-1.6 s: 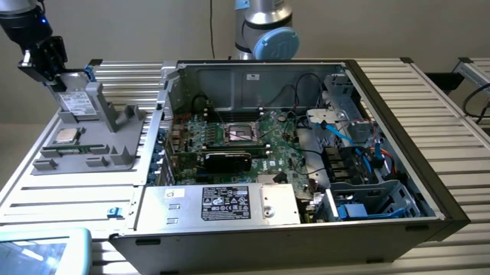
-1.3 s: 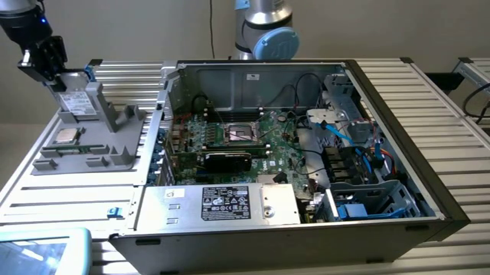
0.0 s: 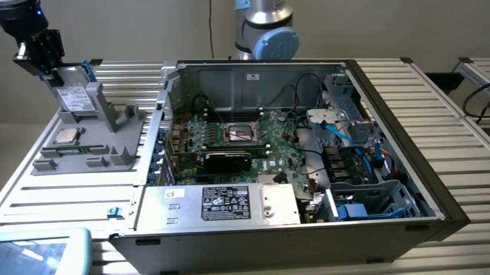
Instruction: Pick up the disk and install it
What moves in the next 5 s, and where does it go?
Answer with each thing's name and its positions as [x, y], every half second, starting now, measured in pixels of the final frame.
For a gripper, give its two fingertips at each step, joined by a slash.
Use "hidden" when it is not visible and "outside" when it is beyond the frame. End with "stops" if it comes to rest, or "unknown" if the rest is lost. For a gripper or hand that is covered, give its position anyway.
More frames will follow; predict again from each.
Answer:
hard disk in blue caddy: [74, 91] [70, 83] [66, 76] [62, 68] [58, 59] [54, 49] [53, 40] [54, 31] [59, 26] [64, 21] [69, 16]
gripper: [66, 81]/[61, 88] [61, 74]/[56, 81] [57, 67]/[52, 74] [53, 59]/[47, 65] [48, 50]/[41, 56] [43, 40]/[36, 46] [41, 29]/[34, 35] [42, 20]/[35, 26] [46, 14]/[39, 19] [51, 7]/[44, 13] [55, 1]/[48, 7]

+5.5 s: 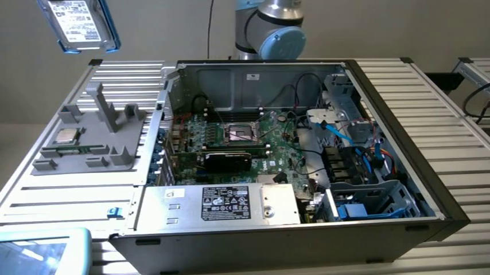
hard disk in blue caddy: [74, 11] [83, 8] [92, 5] [101, 5] [109, 5] [119, 5] [127, 5] [136, 6] [145, 7] [150, 8] [154, 8]
gripper: outside/[53, 2] outside outside outside outside outside outside outside outside outside outside

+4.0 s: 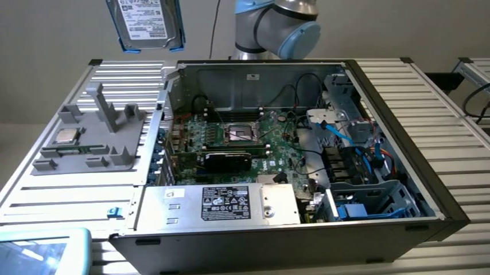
hard disk in blue caddy: [145, 7] [150, 8] [154, 8] [159, 9] [163, 9] [167, 10] [174, 11] [185, 12] [191, 15] [197, 17] [203, 21]
gripper: outside outside outside outside outside outside outside outside outside outside/[176, 3] outside/[179, 7]

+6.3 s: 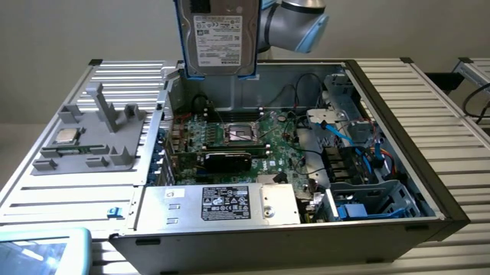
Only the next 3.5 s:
hard disk in blue caddy: [218, 29] [229, 33] [240, 36] [251, 40] [264, 44] [278, 48] [292, 53] [305, 57]
gripper: [202, 5]/[201, 13] [211, 7]/[210, 16] [222, 9]/[222, 18] [233, 13]/[234, 23] [245, 18]/[246, 28] [257, 22]/[259, 33] [270, 27]/[273, 39] [286, 31]/[291, 43]

